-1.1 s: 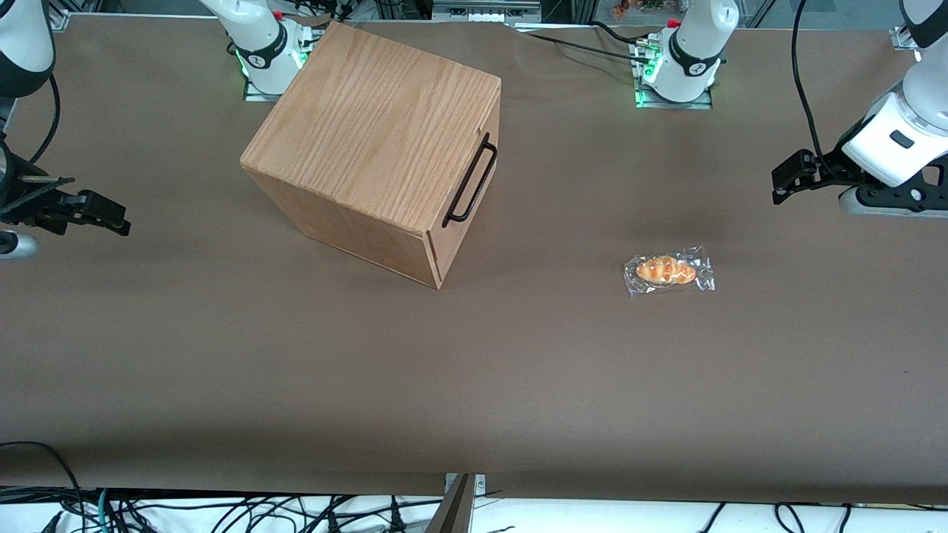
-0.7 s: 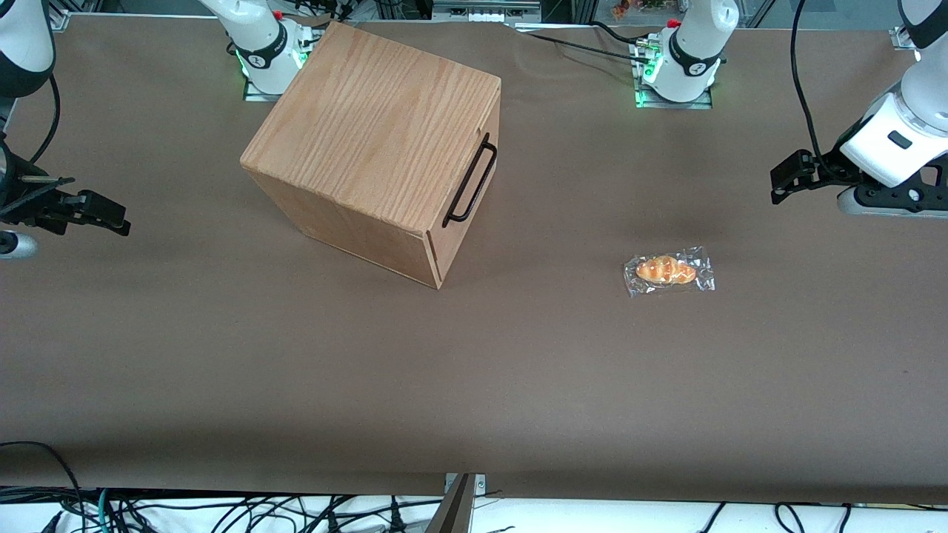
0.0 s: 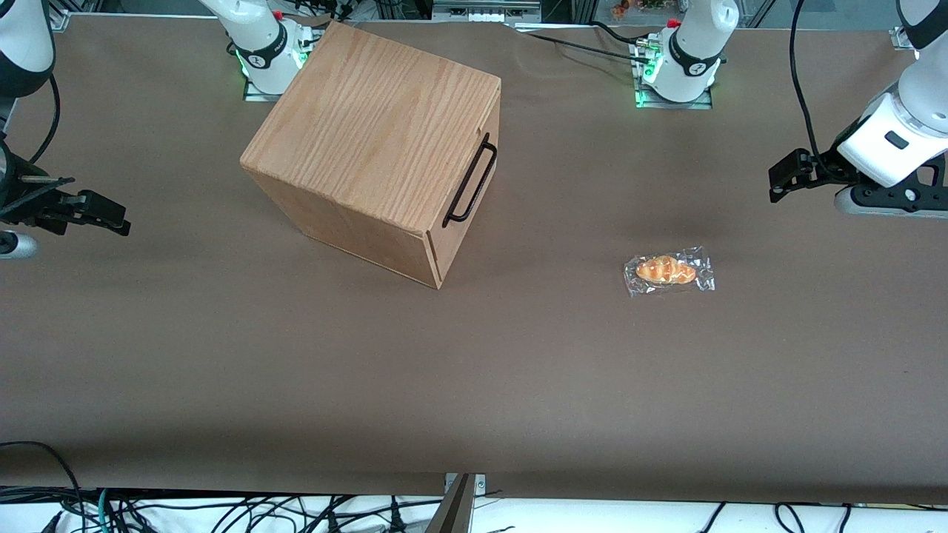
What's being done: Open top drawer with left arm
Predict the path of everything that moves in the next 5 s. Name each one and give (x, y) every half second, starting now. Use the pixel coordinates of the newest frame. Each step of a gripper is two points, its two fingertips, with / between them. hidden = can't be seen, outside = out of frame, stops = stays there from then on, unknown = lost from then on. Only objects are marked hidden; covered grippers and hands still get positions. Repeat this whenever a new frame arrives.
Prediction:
wooden top drawer with black handle: (396, 154) (396, 154) (396, 154) (396, 154) (396, 154) (396, 154) (396, 154) (396, 154) (401, 156) (423, 164) (447, 172)
gripper: (774, 196)/(835, 199) (773, 195)/(834, 198) (706, 176)/(760, 187) (590, 169)/(636, 191) (506, 171)/(548, 197) (481, 177)/(520, 202) (470, 175)/(507, 201) (475, 177)/(511, 201) (482, 176)/(518, 200) (506, 184)/(543, 207) (537, 196)/(576, 217)

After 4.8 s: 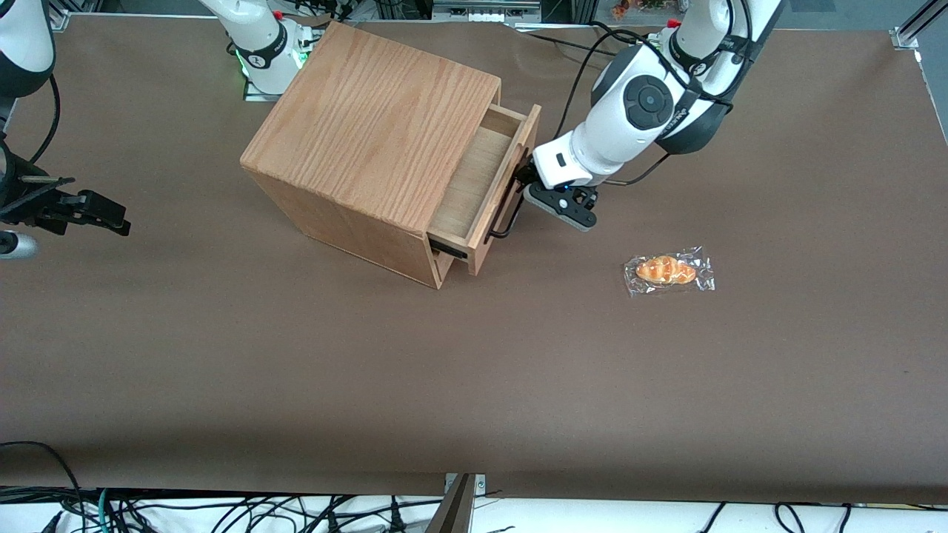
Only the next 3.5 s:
wooden top drawer with black handle: (437, 169) (457, 176) (468, 181) (485, 187) (496, 190) stops
gripper: (520, 190)/(558, 211) (543, 199)/(582, 219) (551, 202)/(590, 222) (574, 210)/(614, 231) (580, 207)/(620, 226) (586, 195)/(627, 216) (661, 188)/(709, 208) (768, 198)/(830, 209)

